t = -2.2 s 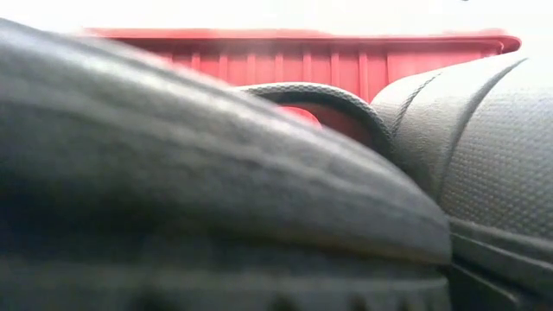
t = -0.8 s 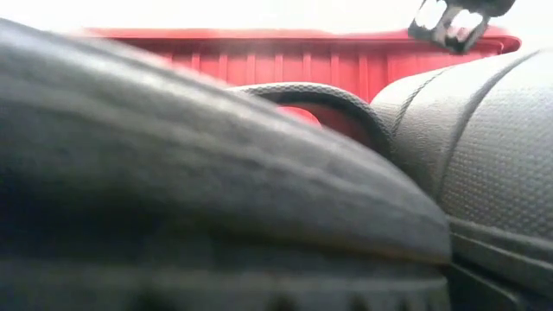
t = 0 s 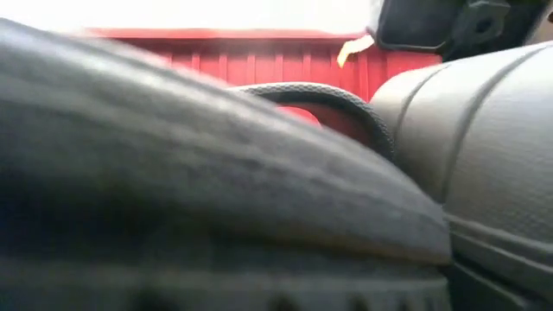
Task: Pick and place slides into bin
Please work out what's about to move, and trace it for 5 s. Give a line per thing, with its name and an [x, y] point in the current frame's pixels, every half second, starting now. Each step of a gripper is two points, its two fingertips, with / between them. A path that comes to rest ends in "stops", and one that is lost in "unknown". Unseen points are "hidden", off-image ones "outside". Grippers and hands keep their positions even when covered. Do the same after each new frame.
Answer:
black slide sandal: [490, 171] [501, 145] hidden hidden hidden hidden hidden hidden hidden hidden hidden
right gripper: [451, 130]/[484, 108] [462, 97]/[488, 86] outside outside [255, 56]/[268, 56] [268, 71]/[281, 71] [291, 93]/[304, 93] [315, 108]/[328, 108] [338, 127]/[351, 127] stops

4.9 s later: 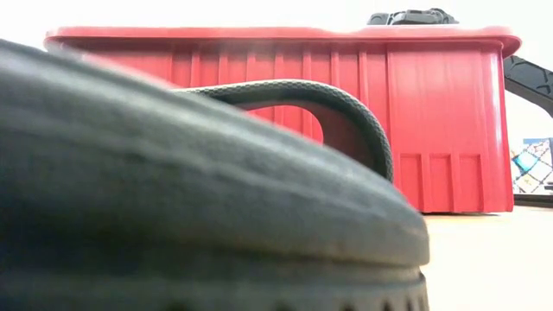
right gripper: [341, 130]/[354, 130] [341, 130]/[354, 130] [328, 130]/[367, 130] [325, 125]/[364, 125] [321, 120]/[362, 120] [318, 117]/[360, 117] [314, 112]/[355, 112] [281, 87]/[325, 87] [246, 56]/[294, 56] outside outside

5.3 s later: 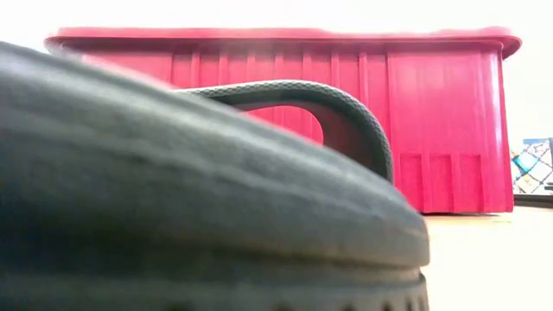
black slide sandal: [192, 197] [192, 197] [192, 197] [192, 197] [192, 197] [192, 197] [192, 197] [217, 197] hidden hidden hidden
left gripper: outside outside outside [167, 15]/[133, 0] [254, 53]/[211, 1] [238, 76]/[197, 11] [226, 105]/[180, 40] [247, 121]/[194, 87] outside outside outside

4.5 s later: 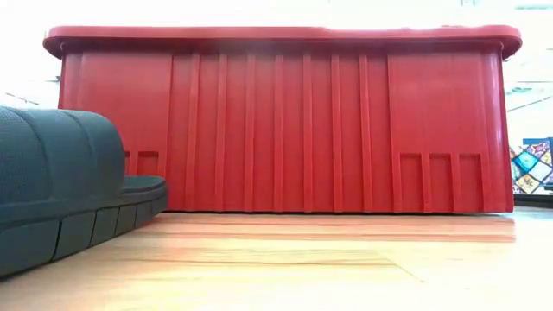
black slide sandal: hidden hidden [315, 0] [311, 22] [308, 45] [310, 47] [314, 44] [315, 38] [314, 38] [310, 30] [323, 39]
left gripper: outside outside outside outside [301, 41]/[293, 30] [310, 39]/[303, 28] [317, 32]/[312, 21] [320, 24]/[316, 12] [316, 26]/[313, 13] [285, 27]/[279, 17] [257, 7]/[254, 0]
right gripper: outside outside outside outside outside [347, 3]/[367, 39] [338, 15]/[348, 37] [330, 14]/[333, 31] [325, 16]/[327, 28] [322, 12]/[324, 22] [326, 15]/[328, 25]

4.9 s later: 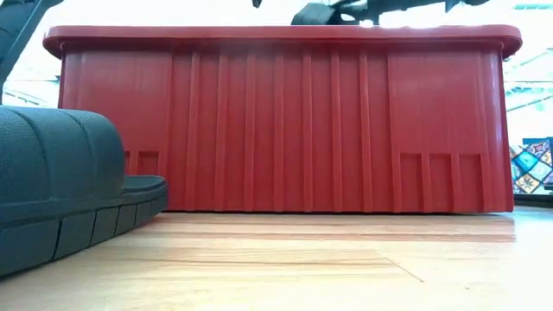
black slide sandal: [318, 36] [341, 52] [376, 50] hidden hidden hidden hidden hidden hidden hidden hidden
right gripper: [323, 12]/[325, 22] [337, 28]/[342, 36] [365, 28]/[373, 35] [372, 45]/[382, 50] [368, 72]/[380, 76] [367, 83]/[380, 87] [367, 90]/[380, 93] [367, 95]/[382, 98] [363, 77]/[394, 80] [365, 67]/[406, 69] [354, 75]/[397, 78]

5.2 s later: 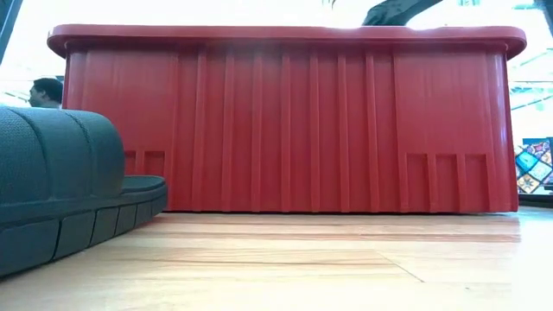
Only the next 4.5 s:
right gripper: [346, 82]/[389, 85] [351, 101]/[392, 103] [354, 112]/[393, 114] [359, 116]/[398, 117] [366, 121]/[404, 122] [362, 119]/[399, 121] [363, 118]/[399, 120] [344, 93]/[381, 94] [348, 86]/[385, 88] [376, 93]/[411, 95]

